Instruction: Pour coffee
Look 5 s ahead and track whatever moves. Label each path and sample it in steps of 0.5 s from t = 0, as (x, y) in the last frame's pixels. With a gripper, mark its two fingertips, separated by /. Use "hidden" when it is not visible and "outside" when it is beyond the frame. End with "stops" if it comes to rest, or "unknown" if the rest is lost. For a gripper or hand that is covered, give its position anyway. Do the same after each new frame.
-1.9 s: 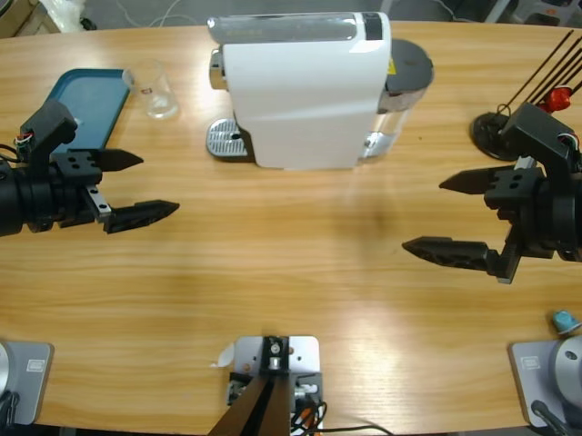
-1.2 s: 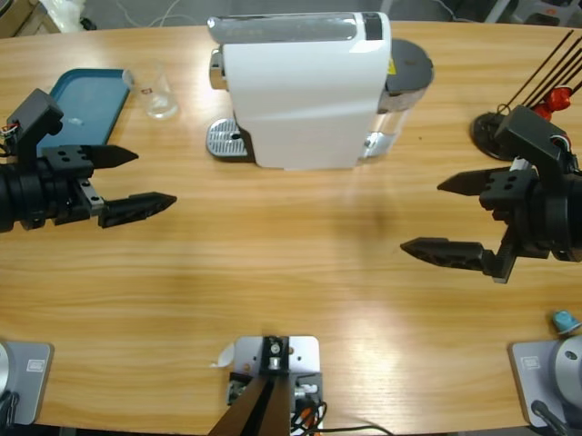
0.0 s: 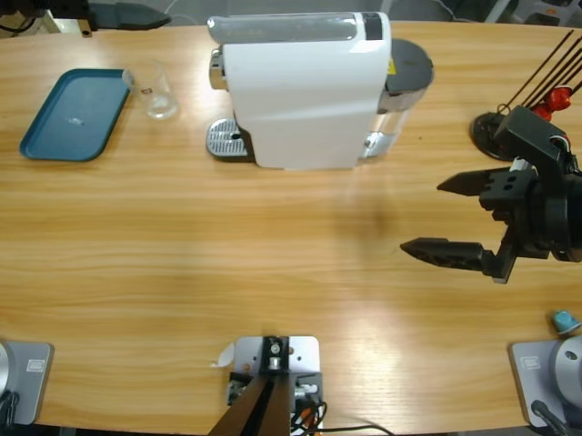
silver coffee machine lever: (282, 28) (282, 28) (282, 28) (282, 28) (282, 28) (283, 27) (309, 19) (342, 11) (348, 9) stops
robot's left gripper: (146, 12)/outside (157, 27)/outside (180, 20)/outside (190, 29)/outside (194, 15)/outside (196, 7)/(196, 7) (197, 14)/(197, 14) outside outside outside/(17, 76) outside/(44, 151)
robot's right gripper: (427, 247)/(458, 189) (429, 248)/(461, 190) (429, 247)/(461, 189) (429, 247)/(461, 189) (429, 245)/(460, 188) (433, 238)/(457, 194) (435, 234)/(455, 197) (434, 235)/(455, 196) (432, 239)/(457, 193) (488, 164)/(546, 135) (555, 96)/outside

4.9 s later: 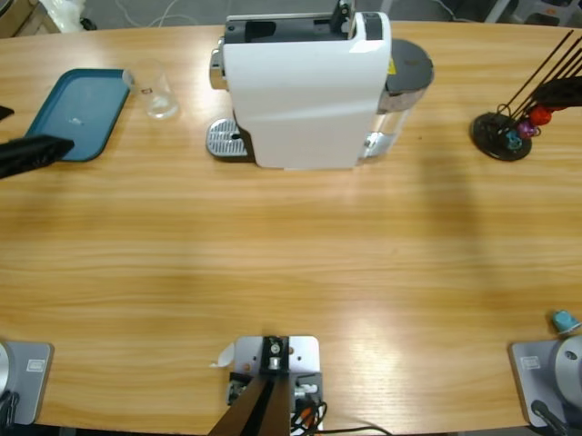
robot's left gripper: outside/(38, 143) outside/(48, 154) stops
robot's right gripper: (546, 99)/outside (570, 96)/outside (552, 105)/outside (548, 104)/outside (550, 108)/(580, 115) (564, 111)/(564, 111) (565, 111)/(565, 111) (577, 111)/(578, 111) (544, 98)/outside (548, 100)/(571, 105) (550, 107)/(560, 109)

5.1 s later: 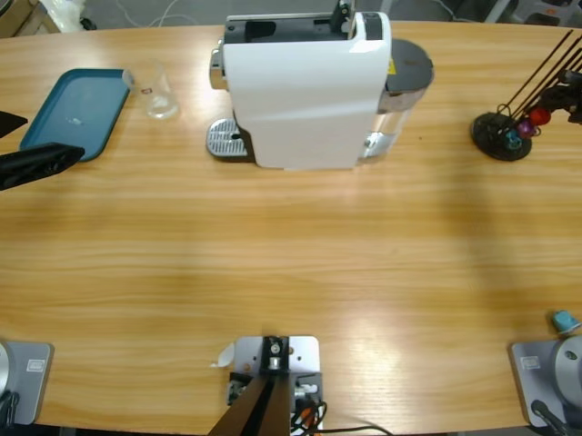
red coffee capsule: (557, 98) (557, 95) (578, 73) hidden (440, 18) (314, 18) (254, 4) (244, 6) (243, 6) (250, 9) hidden
robot's left gripper: outside/(51, 154) outside/(52, 153) outside/(53, 155) outside/(53, 155) (24, 126)/(77, 162) (24, 131)/(78, 168) stops
robot's right gripper: (556, 108)/(557, 108) (560, 107)/(560, 107) outside outside (500, 19)/(500, 19) (317, 22)/(317, 22) outside (262, 20)/(262, 20) (261, 18)/(261, 18) (270, 15)/(270, 15) (257, 58)/outside

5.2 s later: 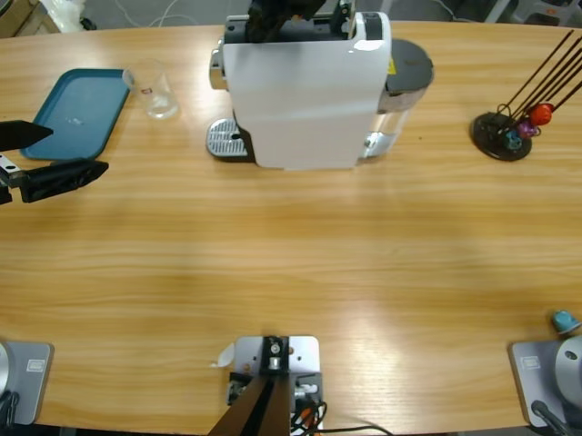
silver coffee machine lever: (348, 9) (348, 9) (348, 9) (348, 9) (347, 9) (347, 9) (340, 9) (332, 9) hidden hidden hidden
robot's right gripper: (257, 59)/outside (250, 20)/outside outside outside outside outside outside outside outside (257, 10)/(257, 10) (258, 11)/(258, 11)

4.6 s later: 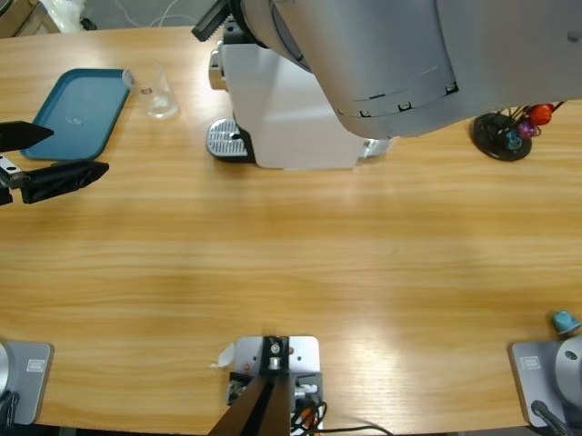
robot's left gripper: (25, 132)/(79, 169) (26, 133)/(79, 170) (26, 133)/(79, 170) (26, 133)/(79, 170) (28, 134)/(80, 172) (29, 135)/(81, 173) (26, 109)/(79, 142) (75, 74)/(116, 96) (92, 59)/(131, 77) (116, 68)/(151, 85) (130, 78)/(154, 88)
robot's right gripper: (256, 12)/(256, 12) (260, 13)/(260, 13) (257, 22)/(257, 22) (249, 31)/(249, 31) (239, 53)/(239, 53) (221, 61)/(242, 40) (392, 38)/outside (493, 168)/(547, 118) (500, 170)/(553, 122) (500, 169)/(553, 120) (501, 164)/(555, 118)

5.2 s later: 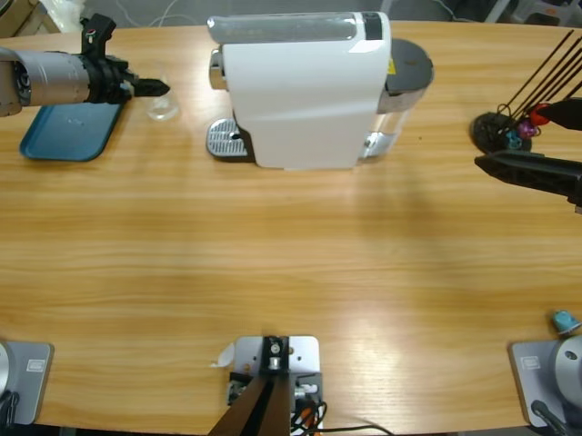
clear glass cup: (153, 90) (165, 97) (196, 105) (212, 113) (216, 117) stops
robot's left gripper: (134, 80)/(151, 87) (142, 80)/(158, 89) (176, 88)/(191, 104) (197, 94)/(210, 109) (195, 91)/(223, 126) (180, 96)/(209, 134) (70, 120)/(105, 171) outside/(31, 174) outside/(24, 168) outside/(30, 168) outside/(33, 168)
robot's right gripper: (501, 164)/(556, 118) (501, 164)/(556, 118) (514, 160)/(568, 113) (517, 158)/(571, 112) (518, 158)/(572, 111) (513, 162)/(565, 114) (485, 157)/(531, 112) outside outside outside outside

